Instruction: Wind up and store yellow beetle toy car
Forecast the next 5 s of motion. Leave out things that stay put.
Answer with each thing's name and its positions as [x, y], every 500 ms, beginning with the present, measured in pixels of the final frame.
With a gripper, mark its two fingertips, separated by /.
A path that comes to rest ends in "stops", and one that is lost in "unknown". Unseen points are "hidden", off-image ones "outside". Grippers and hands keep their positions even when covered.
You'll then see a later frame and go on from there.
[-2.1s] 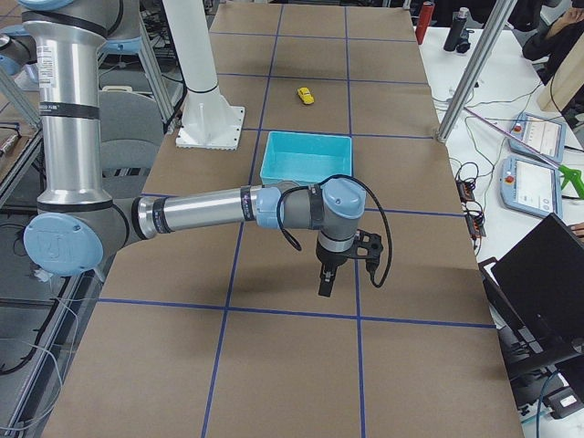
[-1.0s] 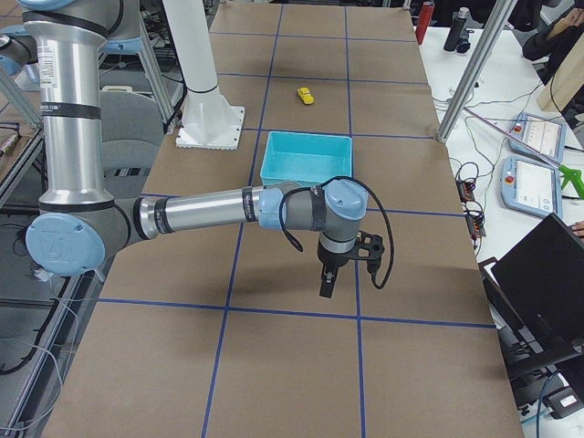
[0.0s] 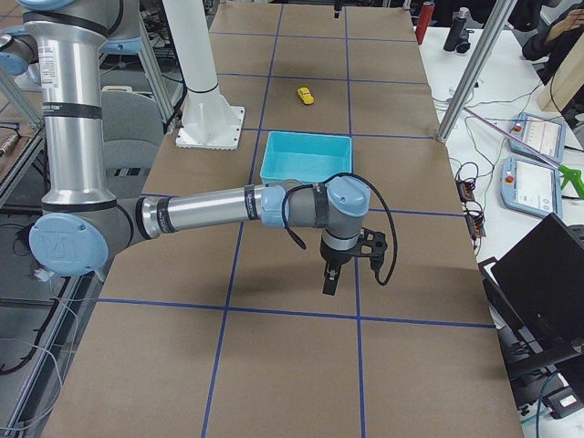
yellow beetle toy car: [306, 95] [306, 95] [306, 95] [306, 95] [306, 95] [306, 95] [306, 95] [306, 95] [306, 95] [313, 90] [320, 84]
robot's left gripper: [342, 15]/[338, 22] [345, 37]/[337, 44] [338, 50]/[328, 58] [330, 64]/[316, 71] [325, 73]/[309, 78] [317, 82]/[300, 86] [314, 90]/[297, 94] [315, 94]/[298, 98] [316, 97]/[299, 100] [313, 99]/[303, 101] [315, 96]/[305, 98]

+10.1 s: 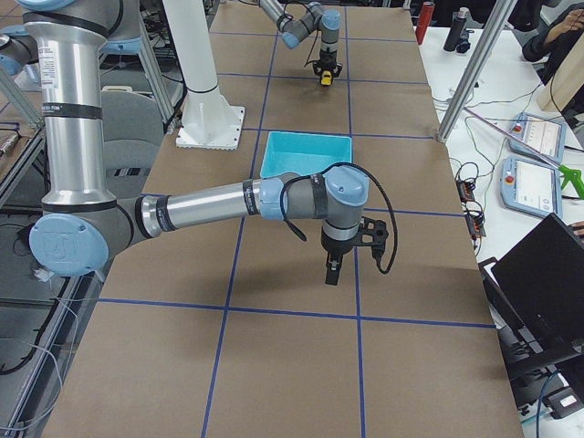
yellow beetle toy car: [326, 78] [326, 76] [325, 74] [325, 72] [325, 70] [324, 68] [324, 67] [323, 66] [322, 65] [320, 64] [318, 71]
robot's left gripper: [332, 83]/[323, 82] [331, 81]/[322, 80] [331, 79]/[322, 78] [331, 76]/[322, 76] [331, 75]/[321, 74] [330, 73]/[321, 72] [329, 71]/[320, 70] [329, 71]/[320, 70] stops

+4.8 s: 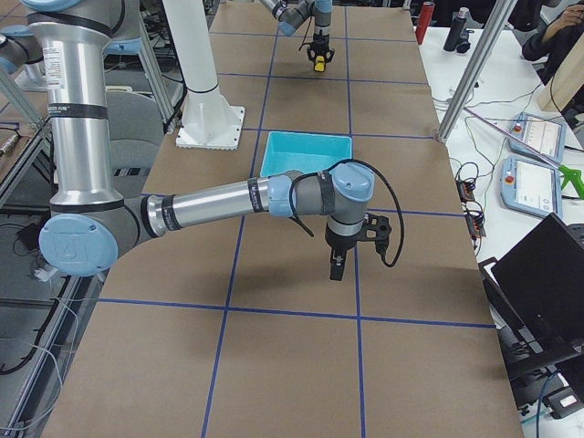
yellow beetle toy car: [319, 64] [313, 89] [307, 113] [303, 120] [299, 128] [296, 135] hidden hidden [296, 135] stops
robot's left gripper: [325, 69]/[316, 68] [328, 67]/[313, 66] [329, 67]/[312, 66] [329, 67]/[313, 65] [337, 55]/[321, 55] [351, 32]/[338, 37] [346, 13]/[340, 19] outside outside stops
robot's right gripper: [336, 249]/[334, 278] [340, 246]/[338, 275] [339, 248]/[337, 277] [338, 253]/[334, 282] [337, 254]/[332, 284] [349, 239]/[346, 267] [365, 177]/[367, 197] [343, 122]/[351, 140] [299, 98]/[319, 109] [285, 109]/[307, 112] [283, 119]/[304, 119]

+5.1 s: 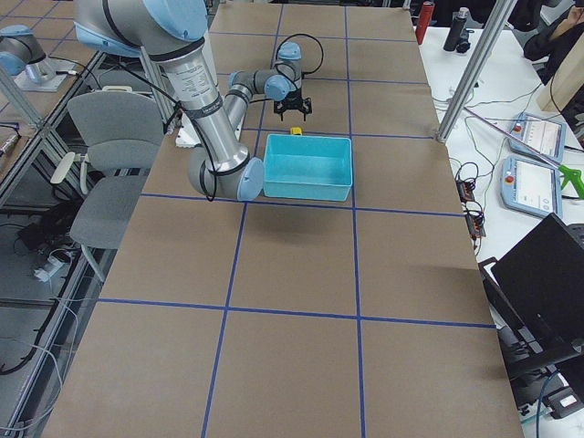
yellow beetle toy car: [296, 135] [296, 135] [296, 135] [296, 133] [296, 131] [305, 119] [322, 109] [344, 139] [331, 150] [318, 162] [312, 168]
robot's right gripper: [283, 122]/[304, 122] [285, 128]/[305, 126] [287, 132]/[307, 130] [291, 135]/[311, 133] [292, 137]/[304, 136] [291, 117]/[302, 116] [318, 108]/[330, 107] [336, 139]/[349, 138] [319, 156]/[331, 158] [307, 166]/[319, 167] [301, 169]/[313, 171]

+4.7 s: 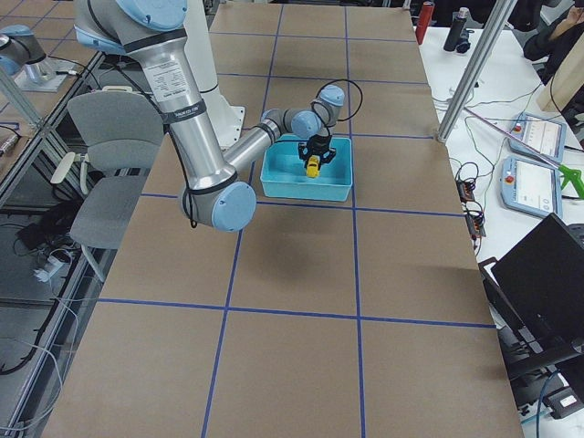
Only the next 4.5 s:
robot's right gripper: [304, 167]/[316, 169] [299, 169]/[313, 172] [304, 159]/[326, 162] [337, 133]/[358, 143] [360, 183]/[372, 205] [341, 237]/[343, 265] [335, 256]/[336, 286] [331, 264]/[331, 295] stops

